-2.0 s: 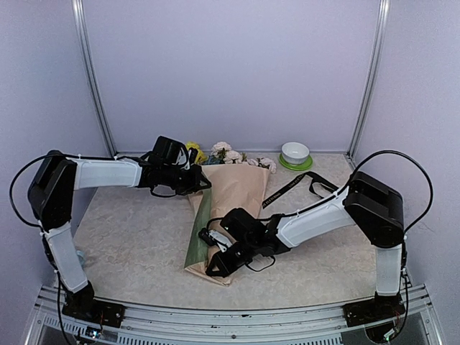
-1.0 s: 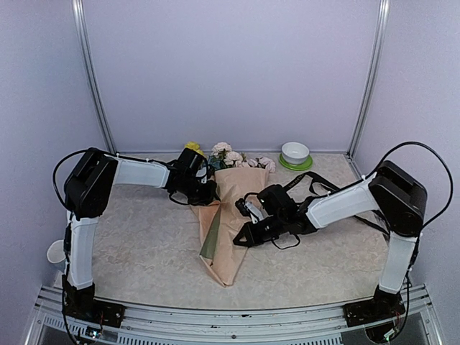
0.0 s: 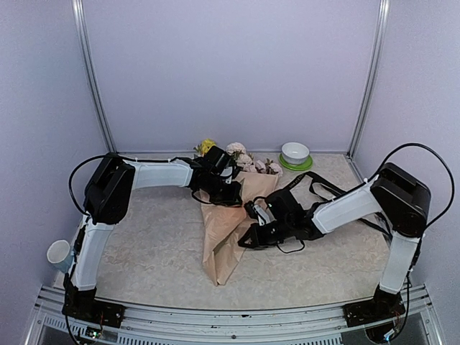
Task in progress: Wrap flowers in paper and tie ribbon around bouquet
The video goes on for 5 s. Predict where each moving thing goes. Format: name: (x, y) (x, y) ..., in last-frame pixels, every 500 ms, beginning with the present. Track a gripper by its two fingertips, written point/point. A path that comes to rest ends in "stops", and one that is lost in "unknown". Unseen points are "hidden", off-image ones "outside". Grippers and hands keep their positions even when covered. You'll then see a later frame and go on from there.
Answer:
robot's left gripper: (241, 204)/(241, 204) (241, 204)/(241, 204) (252, 200)/(252, 200) (250, 207)/(250, 207) (250, 206)/(250, 206) (249, 206)/(252, 206) (231, 172)/(248, 176) (230, 243)/(236, 249) (231, 265)/(237, 277) (219, 267)/(226, 286) (215, 269)/(222, 286)
robot's right gripper: (239, 243)/(239, 243) (252, 213)/(253, 213) (248, 221)/(248, 221) (257, 207)/(257, 207) (247, 204)/(259, 205) (253, 217)/(253, 217) (256, 222)/(256, 222) (255, 224)/(255, 224) (252, 223)/(252, 223) (248, 222)/(248, 222) (241, 224)/(241, 224)

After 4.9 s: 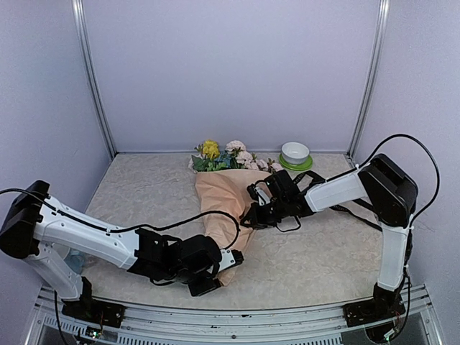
robot's left gripper: (214, 269)/(220, 285) (220, 264)/(228, 283) (222, 271)/(222, 271) (220, 281)/(220, 281) (221, 281)/(221, 281) (220, 282)/(220, 282) (221, 283)/(221, 283) (227, 291)/(228, 307) (226, 256)/(229, 261) (226, 272)/(229, 280) (227, 273)/(230, 281)
robot's right gripper: (241, 224)/(241, 224) (241, 224)/(241, 224) (241, 223)/(241, 223) (239, 221)/(246, 222) (237, 208)/(246, 206) (227, 209)/(237, 206) (244, 198)/(244, 198) (243, 202)/(243, 202) (243, 204)/(243, 204) (244, 205)/(244, 205) (273, 208)/(277, 209)

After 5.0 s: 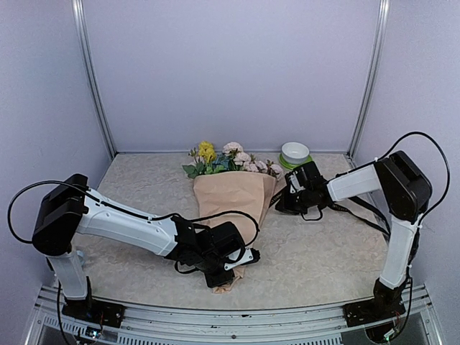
robot's left gripper: (227, 273)/(230, 281) (227, 272)/(230, 281) (229, 278)/(231, 287) (228, 285)/(229, 291) (219, 288)/(221, 293) (223, 295)/(224, 300) (238, 282)/(240, 287) (238, 277)/(239, 284) (205, 206)/(210, 208) (180, 200)/(185, 200) (220, 227)/(225, 231)
robot's right gripper: (275, 207)/(279, 208) (245, 188)/(249, 187) (241, 215)/(244, 215) (242, 215)/(244, 215) (242, 215)/(245, 215) (241, 216)/(245, 216) (242, 216)/(245, 215) (242, 216)/(246, 216) (242, 216)/(246, 216) (243, 216)/(246, 216) (248, 215)/(252, 215)

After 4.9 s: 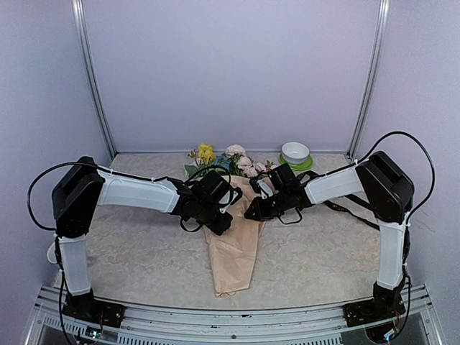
black printed ribbon: (327, 197) (327, 197) (330, 192) (332, 188) (334, 185) (310, 209) (286, 233) (277, 246) stops
robot's left gripper: (223, 222)/(228, 226) (220, 225)/(226, 230) (220, 226)/(226, 231) (220, 225)/(226, 231) (220, 225)/(226, 231) (220, 225)/(226, 231) (220, 225)/(226, 231) (220, 226)/(226, 231) (220, 226)/(226, 231) (219, 225)/(226, 231) (212, 210)/(230, 221)
robot's right gripper: (246, 215)/(250, 215) (271, 209)/(276, 209) (310, 192)/(333, 194) (312, 192)/(314, 192) (324, 140)/(325, 140) (381, 61)/(381, 61) (244, 242)/(244, 237) (264, 219)/(277, 219) (253, 225)/(265, 230) (250, 227)/(250, 227) (250, 228)/(250, 228)

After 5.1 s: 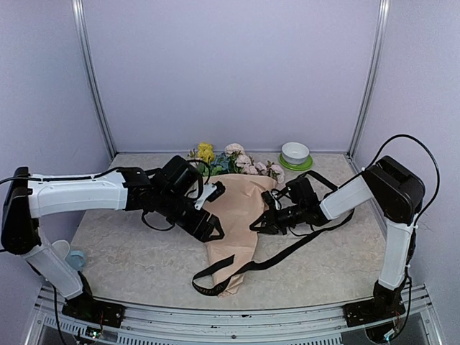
peach wrapping paper: (232, 221) (231, 221) (231, 220) (231, 218) (231, 216) (229, 206) (229, 207) (231, 210) (234, 218) (238, 221) (237, 221)
bunch of artificial flowers: (230, 164) (230, 162) (230, 162) (230, 161) (229, 160) (225, 156) (226, 157) (226, 157) (229, 159) (233, 160) (233, 160)
black printed ribbon: (278, 247) (279, 246) (264, 243) (249, 239) (234, 236) (237, 240) (234, 220) (225, 198) (218, 185) (243, 210) (246, 212)
robot's left gripper: (207, 227)/(223, 237) (198, 278)/(203, 281) (204, 317)/(204, 317) (175, 235)/(175, 235) (140, 154)/(140, 154) (162, 185)/(162, 185) (154, 147)/(154, 147) (136, 109)/(136, 109) (171, 58)/(171, 58) (239, 204)/(239, 204) (247, 212)/(247, 212)
robot's right gripper: (250, 228)/(251, 228) (250, 225)/(250, 225) (244, 201)/(244, 201) (249, 208)/(249, 208) (253, 218)/(253, 218) (248, 197)/(248, 197) (250, 203)/(250, 203) (252, 208)/(252, 208) (255, 219)/(256, 219) (257, 225)/(257, 225) (285, 189)/(301, 196)

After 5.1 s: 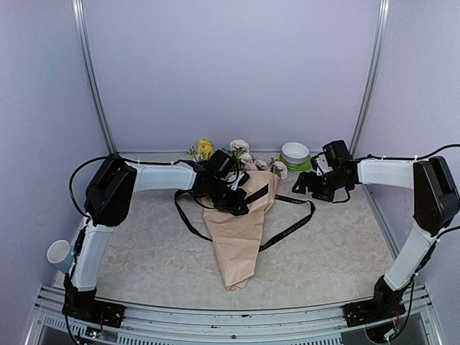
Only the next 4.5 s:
black printed ribbon: (246, 213) (246, 213) (248, 206) (237, 214) (235, 222) (244, 221) (252, 219) (253, 218) (251, 220) (249, 224)
robot's left gripper: (247, 212)/(247, 212) (247, 212)/(247, 212) (247, 212)/(247, 212) (248, 212)/(248, 212) (243, 215)/(243, 215) (252, 190)/(252, 190) (279, 152)/(279, 152) (248, 171)/(248, 171) (219, 174)/(234, 177) (207, 173)/(220, 179)
robot's right gripper: (292, 190)/(311, 196) (309, 208)/(310, 208) (318, 138)/(318, 138) (251, 173)/(251, 173) (245, 201)/(245, 201) (244, 207)/(244, 207) (242, 208)/(242, 208) (239, 208)/(239, 208) (239, 212)/(240, 213) (240, 213)/(241, 214)

